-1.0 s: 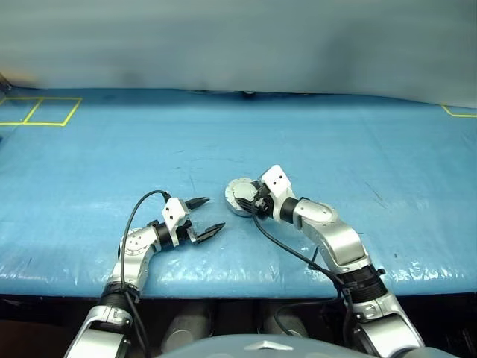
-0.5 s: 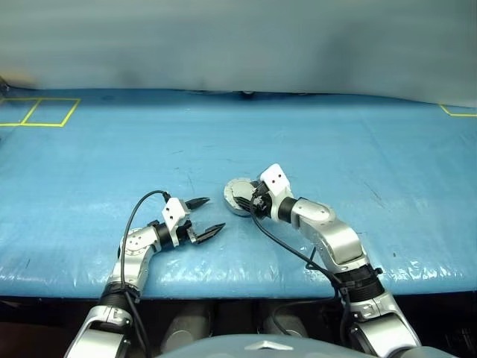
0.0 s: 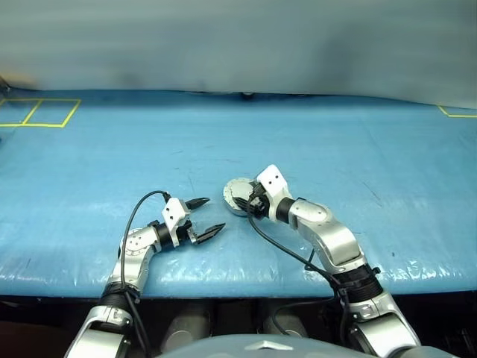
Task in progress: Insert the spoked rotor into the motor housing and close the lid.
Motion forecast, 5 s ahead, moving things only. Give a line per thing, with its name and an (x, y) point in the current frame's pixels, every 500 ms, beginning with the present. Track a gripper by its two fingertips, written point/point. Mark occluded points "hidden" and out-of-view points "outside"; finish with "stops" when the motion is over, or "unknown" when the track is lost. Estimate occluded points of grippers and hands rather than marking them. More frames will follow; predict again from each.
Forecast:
round silver lid: (241, 194) (246, 194) (246, 194) (248, 194) (250, 195) (252, 196) (251, 196) (248, 196) (248, 194) (254, 183) (246, 169)
round metal motor housing: (241, 199) (246, 199) (246, 199) (248, 200) (250, 200) (252, 201) (251, 201) (248, 199) (248, 198) (254, 187) (246, 172)
left gripper: (209, 198)/(225, 223) (213, 197)/(227, 220) (225, 191)/(232, 202) (235, 192)/(236, 195) (236, 193)/(237, 196) (237, 194)/(238, 197) (237, 195)/(238, 197) (235, 197)/(235, 199) (232, 198)/(233, 200) (231, 200)/(235, 204) (242, 194)/(242, 201)
right gripper: (233, 198)/(247, 183) (237, 198)/(252, 183) (237, 198)/(252, 184) (239, 198)/(254, 184) (248, 199)/(265, 193) (258, 200)/(276, 201) (254, 198)/(259, 207) (257, 198)/(261, 207) (261, 195)/(263, 205) (269, 184)/(270, 194) (263, 171)/(264, 183)

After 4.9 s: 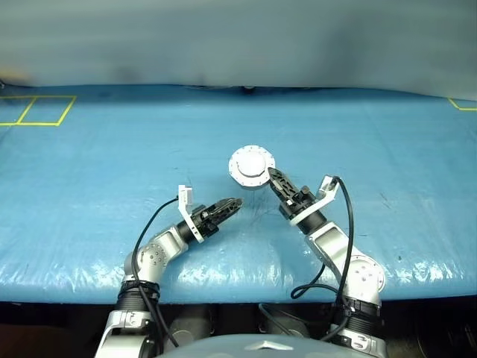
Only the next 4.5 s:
round silver lid: (251, 165) (230, 181) (231, 182) (228, 179) (212, 162) (200, 152) (194, 154) stops
round metal motor housing: (251, 169) (230, 184) (231, 184) (228, 182) (212, 166) (200, 156) (194, 158) stops
left gripper: (241, 198)/(242, 204) (244, 180)/(242, 190) (239, 174)/(237, 185) (231, 172)/(230, 180) (214, 155)/(213, 163) (203, 144)/(202, 152) (183, 144)/(191, 149) (187, 148)/(212, 155) (228, 173)/(246, 199) (230, 177)/(247, 204)
right gripper: (268, 167)/(269, 180) (247, 182)/(250, 193) (247, 182)/(250, 193) (252, 181)/(254, 192) (273, 174)/(275, 185) (284, 171)/(285, 183) (285, 174)/(289, 184) (293, 179)/(312, 181) (294, 192)/(319, 183) (291, 198)/(320, 187)

